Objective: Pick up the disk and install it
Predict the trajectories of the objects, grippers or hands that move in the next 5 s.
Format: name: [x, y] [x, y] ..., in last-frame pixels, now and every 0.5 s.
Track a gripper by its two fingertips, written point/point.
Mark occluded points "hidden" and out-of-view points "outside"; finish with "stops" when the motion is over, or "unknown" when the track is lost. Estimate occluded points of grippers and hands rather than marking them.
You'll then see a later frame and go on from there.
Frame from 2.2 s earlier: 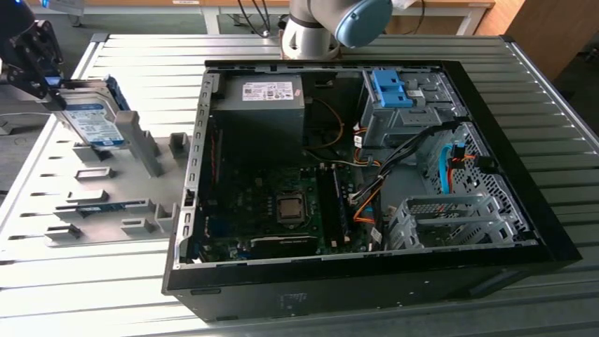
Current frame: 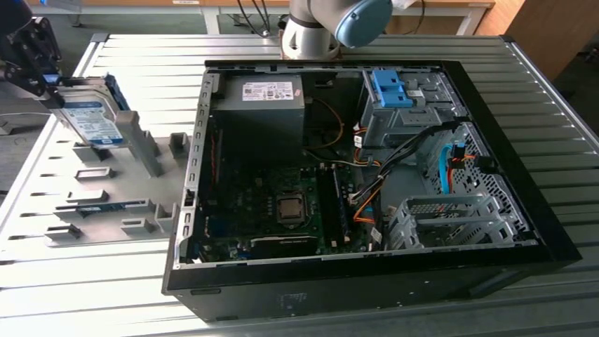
gripper: [65, 95]/[60, 107] [65, 94]/[59, 106] [64, 93]/[59, 106] [64, 93]/[58, 105] [63, 92]/[57, 104] [63, 91]/[57, 104] [62, 91]/[57, 103] [62, 90]/[56, 103] [61, 89]/[55, 101] stops

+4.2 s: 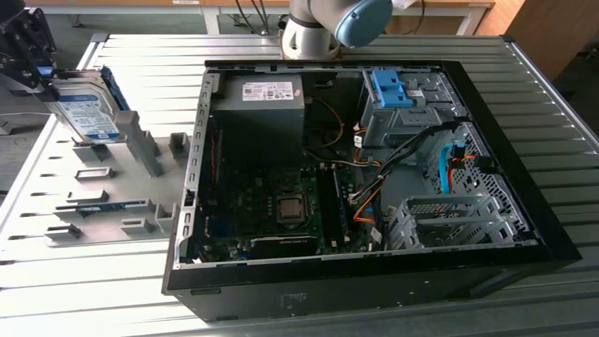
hard disk in blue caddy: [90, 109] [90, 106] [88, 105] [88, 104] [87, 103] [87, 103] [87, 103] [86, 101] [85, 99] [83, 96] [82, 94]
gripper: [61, 88]/[55, 101] [60, 87]/[53, 99] [58, 84]/[51, 96] [56, 82]/[50, 95] [56, 81]/[49, 94] [56, 81]/[49, 94] [56, 81]/[49, 94] [55, 80]/[49, 93] [52, 76]/[45, 89] [50, 73]/[43, 86] [48, 71]/[42, 84]

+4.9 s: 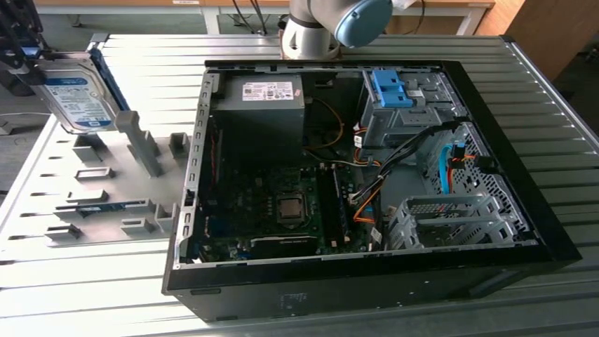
hard disk in blue caddy: [82, 95] [81, 92] [81, 90] [80, 90] [80, 89] [79, 88] [78, 87] [78, 86] [77, 85] stops
gripper: [49, 72]/[42, 84] [47, 69]/[40, 82] [46, 68]/[39, 80] [46, 67]/[38, 80] [45, 66]/[38, 79] [44, 65]/[37, 78] [43, 64]/[36, 76] [43, 63]/[36, 76] [42, 63]/[35, 75] [41, 60]/[33, 73] [39, 58]/[32, 70]

